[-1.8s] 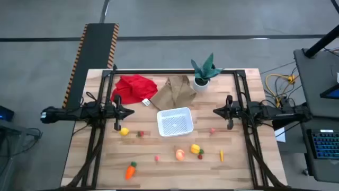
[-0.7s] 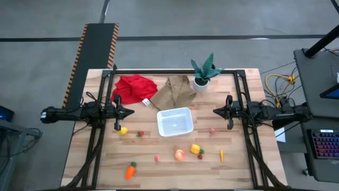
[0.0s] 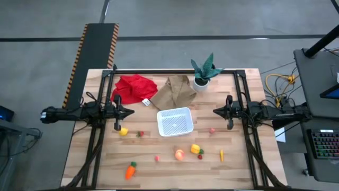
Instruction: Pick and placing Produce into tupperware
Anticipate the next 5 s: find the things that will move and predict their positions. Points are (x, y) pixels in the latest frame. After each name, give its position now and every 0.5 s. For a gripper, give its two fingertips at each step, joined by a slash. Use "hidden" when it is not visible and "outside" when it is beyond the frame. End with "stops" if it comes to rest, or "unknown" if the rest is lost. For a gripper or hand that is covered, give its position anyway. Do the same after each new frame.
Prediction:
robot's left gripper: (134, 112)/(134, 112) (134, 112)/(134, 112) (134, 112)/(134, 112) (134, 112)/(134, 112) (133, 111)/(133, 111) (132, 107)/(132, 107) (131, 102)/(131, 104) stops
robot's right gripper: (213, 111)/(213, 111) (213, 111)/(213, 111) (213, 111)/(213, 111) (213, 111)/(213, 111) (216, 105)/(216, 105) (214, 119)/(214, 114) (214, 127)/(217, 119) (212, 131)/(215, 123) (211, 132)/(214, 125) (211, 131)/(213, 124) (212, 129)/(213, 126)

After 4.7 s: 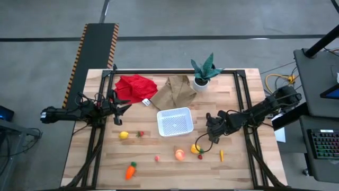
small pink fruit: hidden hidden hidden hidden (201, 124) (196, 120) (191, 117) (184, 113) hidden hidden hidden
robot's right gripper: (211, 130)/(213, 125) (212, 129)/(213, 126) (213, 128)/(213, 126) (211, 127)/(212, 126) (198, 123)/(199, 121) (196, 122)/(196, 120) (190, 118)/(190, 116) (183, 114)/(183, 112) (179, 112)/(180, 110) (183, 111)/(183, 109) (184, 112)/(184, 109)

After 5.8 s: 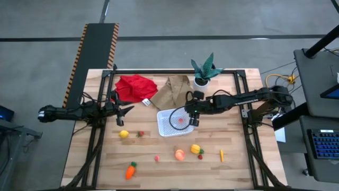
robot's right gripper: (187, 111)/(188, 106) (205, 114)/(207, 111) (211, 133)/(213, 130) (216, 147)/(218, 145) (220, 154)/(223, 153) (219, 155)/(225, 153) (218, 155)/(225, 152) (218, 155)/(223, 153) (219, 155)/(222, 154) (221, 155)/(221, 154) (218, 153)/(219, 153)

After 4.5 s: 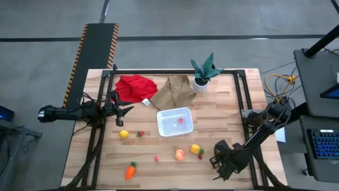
yellow baby corn: hidden hidden hidden (204, 135) (199, 129) (192, 121) (186, 113) (185, 110) hidden hidden hidden
robot's right gripper: (221, 155)/(221, 154) (218, 153)/(219, 153) (212, 147)/(212, 146) (204, 137)/(205, 136) (192, 127)/(192, 126) (187, 119)/(188, 118) (184, 113)/(185, 113) (182, 110)/(183, 109) (181, 108)/(182, 108) (181, 111)/(181, 111) (181, 114)/(181, 113)

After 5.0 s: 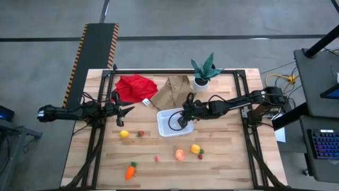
robot's right gripper: (181, 114)/(181, 113) (181, 114)/(181, 113) (182, 115)/(182, 114) (177, 116)/(181, 111) (183, 128)/(184, 122) (192, 141)/(192, 134) (196, 159)/(193, 147) (195, 158)/(194, 144) (197, 155)/(199, 144) stops

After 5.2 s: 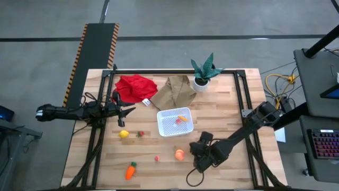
robot's right gripper: (194, 153)/(197, 142) (193, 154)/(196, 143) (193, 154)/(195, 144) (193, 153)/(194, 145) (193, 152)/(194, 146) (189, 154)/(190, 148) (175, 143)/(176, 136) (169, 122)/(171, 115) (168, 121)/(170, 114) (169, 120)/(171, 114) (172, 121)/(174, 114)

